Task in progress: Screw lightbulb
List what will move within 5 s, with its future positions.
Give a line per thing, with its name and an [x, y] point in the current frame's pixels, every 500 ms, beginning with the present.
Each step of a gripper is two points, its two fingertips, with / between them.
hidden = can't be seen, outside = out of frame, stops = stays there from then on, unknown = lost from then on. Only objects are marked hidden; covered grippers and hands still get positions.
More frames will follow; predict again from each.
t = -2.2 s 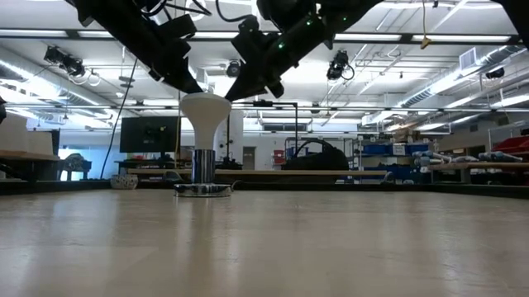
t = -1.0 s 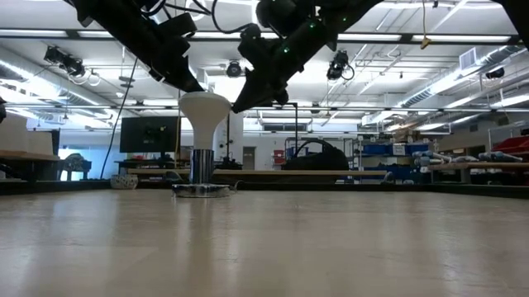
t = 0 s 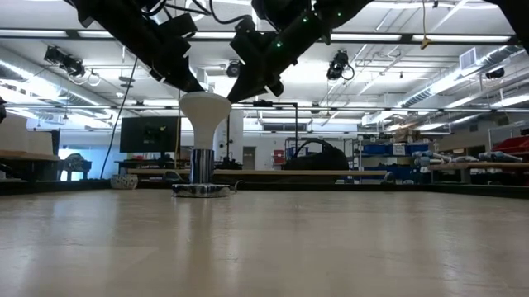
robot's left gripper: [203, 111]/[203, 111] [203, 111]/[203, 111] [207, 106]/[207, 106] [203, 86]/[203, 86] [180, 90]/[180, 90] [182, 105]/[182, 105] [190, 93]/[190, 93] [194, 103]/[194, 103] [202, 96]/[202, 96] [205, 106]/[205, 106] [204, 107]/[204, 107]
robot's right gripper: [227, 101]/[227, 101] [224, 100]/[224, 100] [216, 94]/[216, 94] [218, 77]/[219, 77] [229, 89]/[229, 89] [230, 90]/[230, 91] [230, 91]/[231, 91] [233, 94]/[233, 94] [233, 94]/[233, 94] [239, 100]/[240, 100] [237, 103]/[237, 103]

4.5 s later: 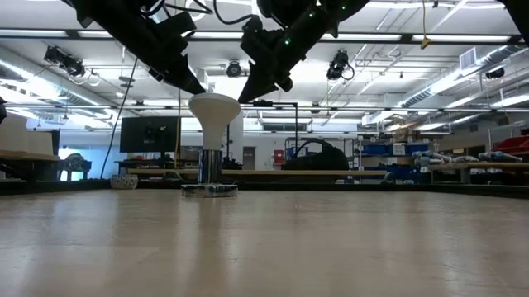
white light bulb: [214, 118] [213, 118] [210, 117] [207, 116] [207, 116] [207, 116] stops
robot's left gripper: [205, 106]/[205, 106] [204, 107]/[204, 107] [202, 109]/[202, 109] [203, 109]/[203, 109] [203, 109]/[203, 109] [207, 92]/[207, 92] [204, 98]/[204, 98] [201, 105]/[201, 105] stops
robot's right gripper: [239, 100]/[240, 100] [237, 103]/[237, 103] [233, 104]/[234, 104] [230, 99]/[230, 99] [234, 97]/[235, 98] [233, 96]/[233, 96] [232, 94]/[233, 95] [232, 104]/[232, 104] [230, 109]/[230, 109] [220, 103]/[221, 103] [230, 90]/[230, 90]

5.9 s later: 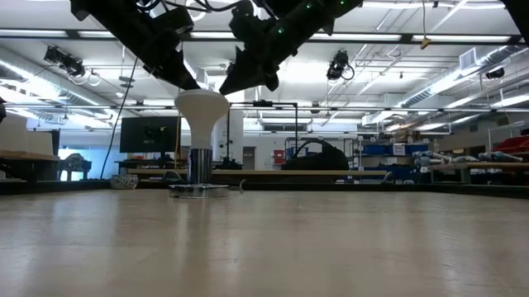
robot's left gripper: [201, 106]/[201, 106] [205, 100]/[205, 100] [207, 80]/[207, 80] [199, 81]/[199, 81] [198, 88]/[198, 88] [206, 102]/[206, 102] [203, 105]/[203, 105] stops
robot's right gripper: [219, 94]/[219, 95] [214, 85]/[214, 85] [221, 59]/[221, 60] [237, 51]/[237, 51] [218, 50]/[218, 50] [212, 75]/[212, 76] [217, 94]/[217, 94] [223, 100]/[224, 100] [242, 100]/[243, 101] [224, 89]/[224, 89] [223, 100]/[223, 100]

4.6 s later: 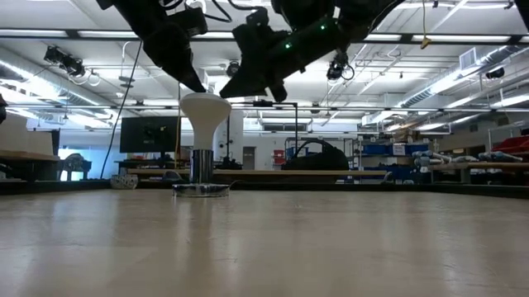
robot's left gripper: [203, 105]/[203, 105] [203, 105]/[203, 105] [204, 103]/[204, 103] [207, 89]/[207, 89] [195, 107]/[195, 107] [196, 108]/[196, 108] [194, 110]/[194, 110] [197, 105]/[197, 105] [202, 92]/[202, 92] [199, 102]/[199, 102] [200, 102]/[200, 102]
robot's right gripper: [222, 93]/[222, 94] [225, 103]/[226, 103] [240, 108]/[241, 108] [225, 81]/[226, 82] [221, 75]/[221, 75] [213, 97]/[213, 97] [220, 102]/[221, 102] [234, 117]/[234, 117] [230, 87]/[230, 87] [223, 94]/[223, 95] [220, 92]/[220, 93]

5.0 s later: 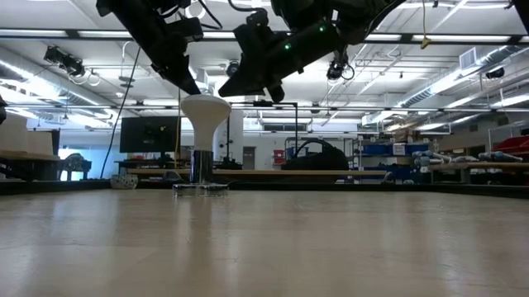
chrome lamp socket: [202, 177] [205, 177] [205, 177] [204, 177] [204, 177] [205, 177] [209, 177] stops
robot's left gripper: [200, 102]/[200, 102] [202, 101]/[202, 101] [204, 99]/[204, 99] [204, 99]/[204, 99] [208, 95]/[208, 95] [202, 108]/[202, 108] [201, 113]/[201, 113] [201, 105]/[201, 105] [202, 108]/[202, 108] [201, 108]/[201, 108] [208, 98]/[208, 98]
robot's right gripper: [220, 92]/[220, 93] [219, 91]/[220, 92] [223, 95]/[223, 95] [235, 107]/[236, 107] [223, 88]/[224, 89] [221, 101]/[222, 102] [236, 113]/[237, 113] [233, 96]/[233, 96] [220, 96]/[220, 97] [226, 102]/[227, 102] [236, 115]/[236, 115]

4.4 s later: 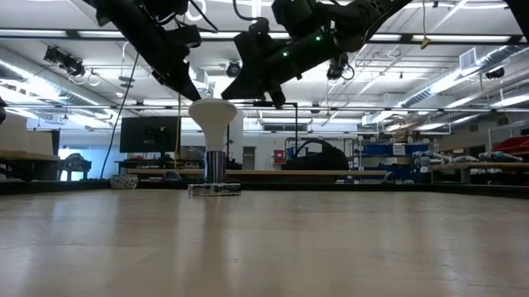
robot's left gripper: [202, 108]/[202, 108] [207, 100]/[207, 100] [210, 91]/[210, 91] [205, 107]/[205, 107] [205, 109]/[205, 109] [206, 109]/[206, 109] [214, 99]/[214, 99] [215, 97]/[215, 97] [213, 105]/[213, 105] stops
robot's right gripper: [225, 102]/[225, 102] [235, 118]/[236, 118] [236, 107]/[236, 107] [225, 97]/[226, 97] [235, 105]/[236, 106] [241, 92]/[241, 92] [233, 87]/[233, 87] [233, 87]/[233, 87] [231, 86]/[231, 86] [232, 90]/[232, 90] [240, 100]/[240, 100]

